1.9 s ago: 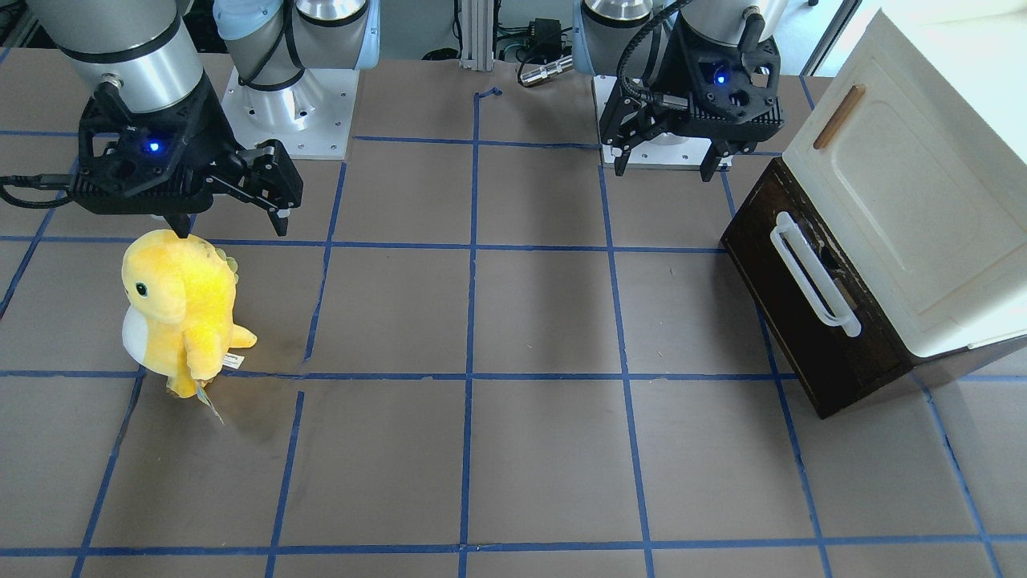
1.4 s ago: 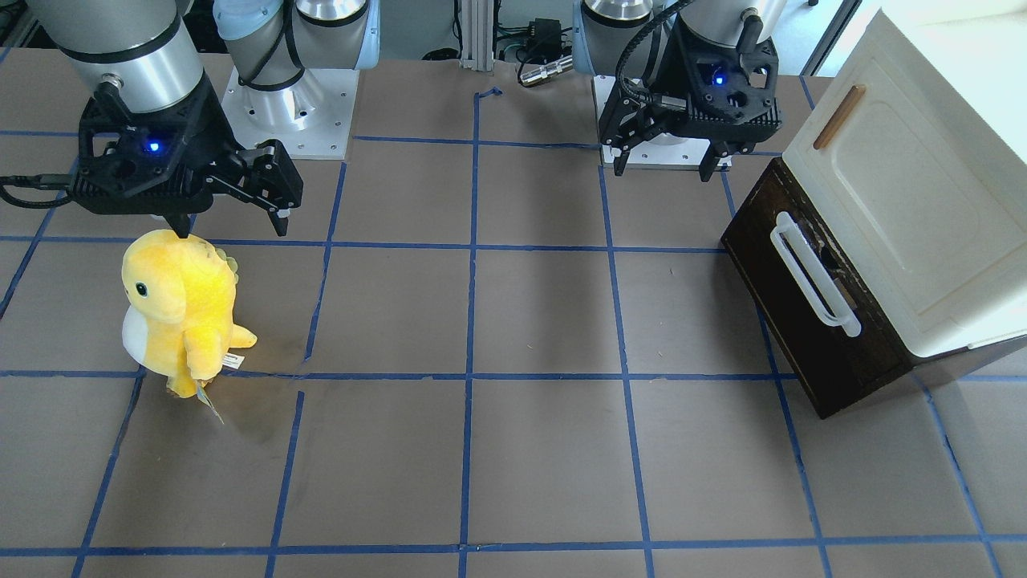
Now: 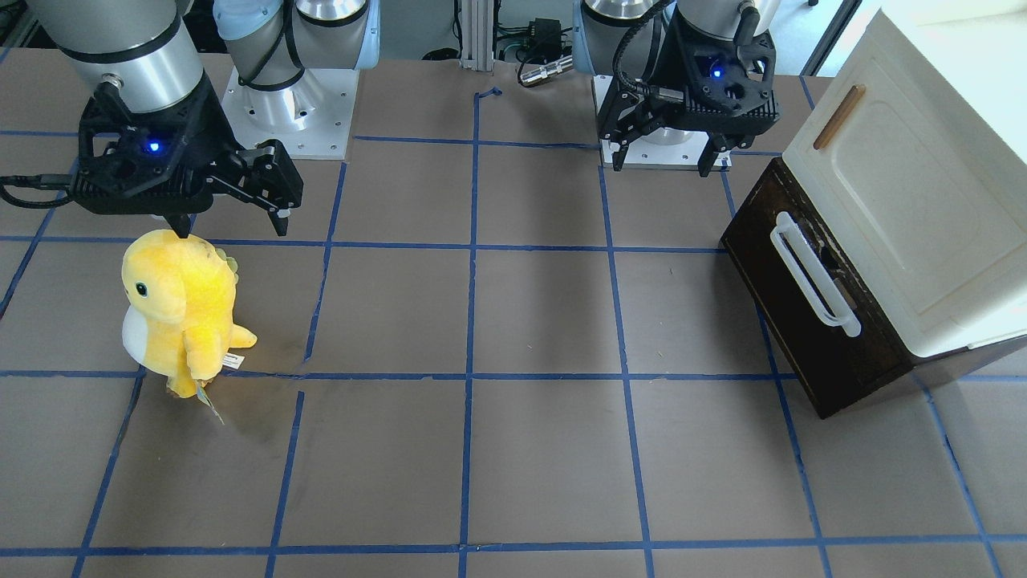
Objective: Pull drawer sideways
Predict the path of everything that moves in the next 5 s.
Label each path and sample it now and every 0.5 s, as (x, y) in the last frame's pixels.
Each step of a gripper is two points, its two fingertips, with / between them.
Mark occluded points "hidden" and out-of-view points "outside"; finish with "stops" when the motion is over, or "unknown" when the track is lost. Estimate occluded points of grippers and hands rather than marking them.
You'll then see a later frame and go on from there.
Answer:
robot's left gripper: (697, 173)/(620, 169) (725, 192)/(649, 198) (774, 217)/(704, 238) (795, 240)/(732, 266) (790, 256)/(736, 282) (796, 265)/(749, 288) (802, 270)/(761, 294) (813, 277)/(772, 300) (827, 276)/(786, 296) (831, 274)/(790, 293) (825, 271)/(793, 290)

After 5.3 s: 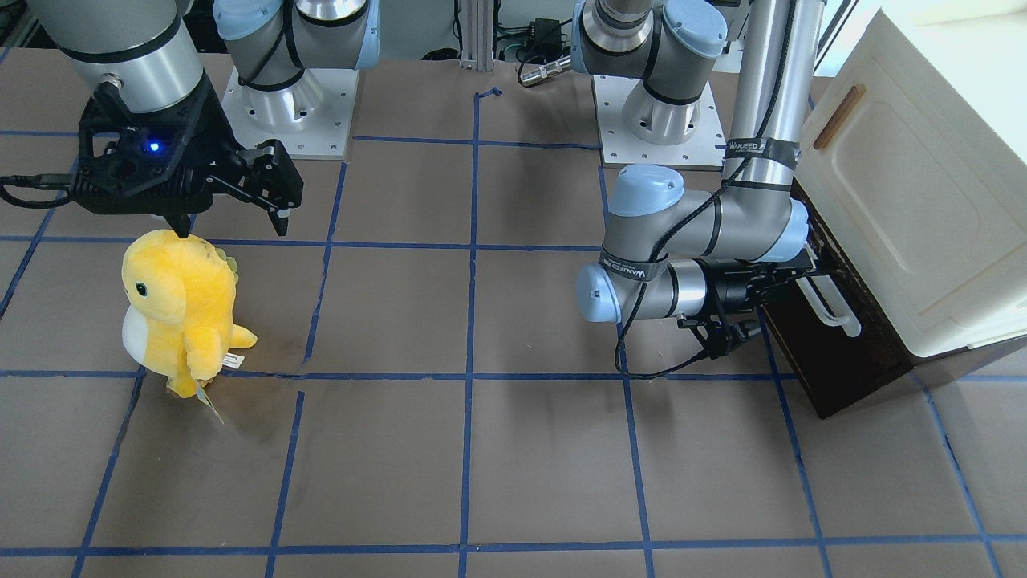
robot's left gripper: (825, 265)/(790, 291) (823, 267)/(792, 291) (812, 271)/(800, 281) (810, 272)/(801, 278) (810, 270)/(802, 276) (809, 271)/(801, 277) (808, 273)/(799, 279) (803, 274)/(795, 280) (796, 276)/(788, 281) stops

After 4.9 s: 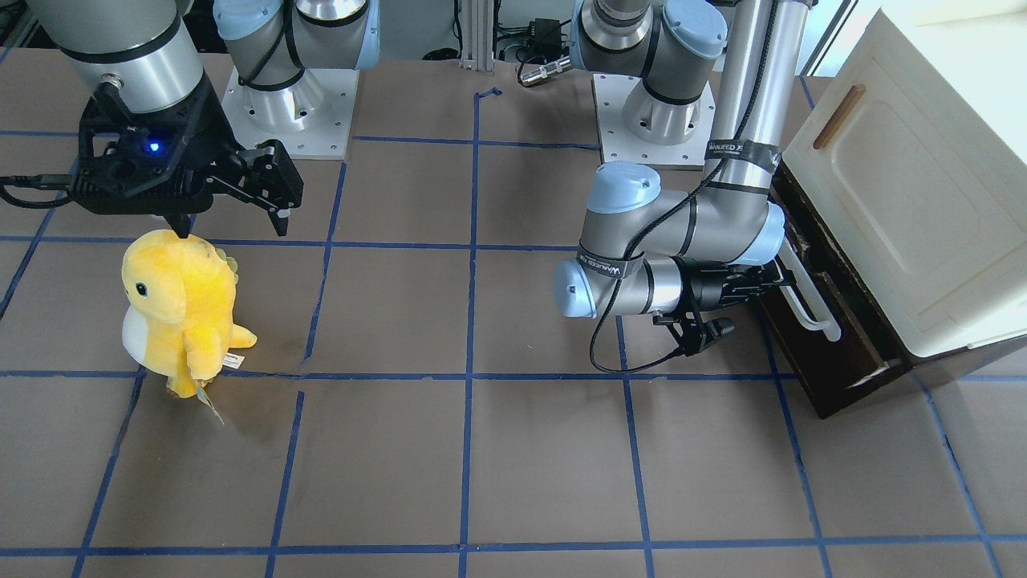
robot's left gripper: (793, 276)/(785, 281) (788, 277)/(780, 283) (780, 277)/(773, 283) (780, 276)/(772, 282) (780, 276)/(772, 281) (776, 275)/(768, 281) (772, 276)/(764, 282) (767, 278)/(760, 283) (762, 278)/(755, 283) stops

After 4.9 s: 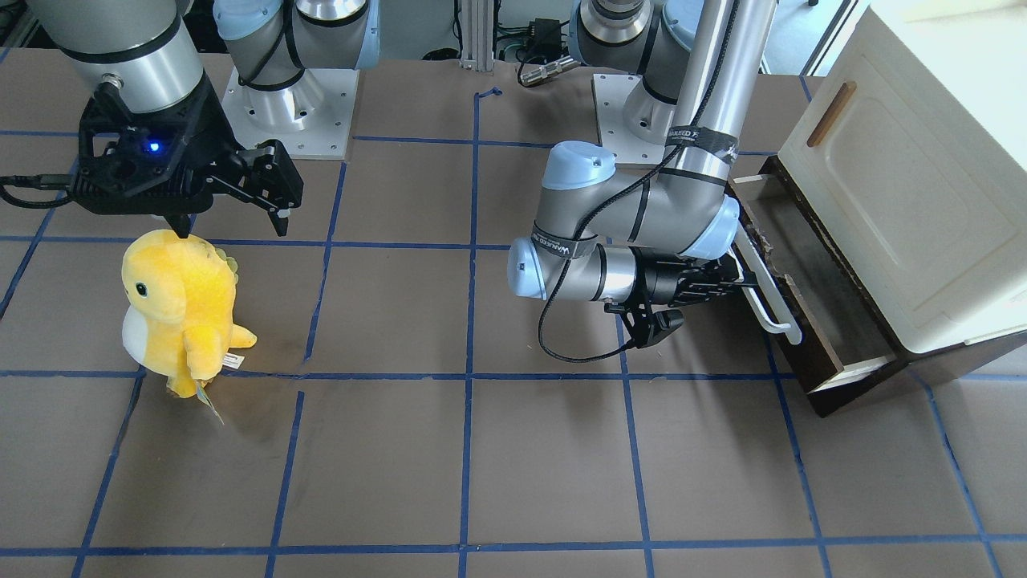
robot's left gripper: (756, 278)/(748, 284) (754, 278)/(747, 284) (750, 279)/(742, 285) (744, 281)/(736, 286) (746, 277)/(733, 287) (748, 255)/(709, 282) (720, 220)/(659, 244) (670, 182)/(597, 198) (709, 187)/(632, 189) (719, 207)/(643, 206) (721, 207)/(645, 206)

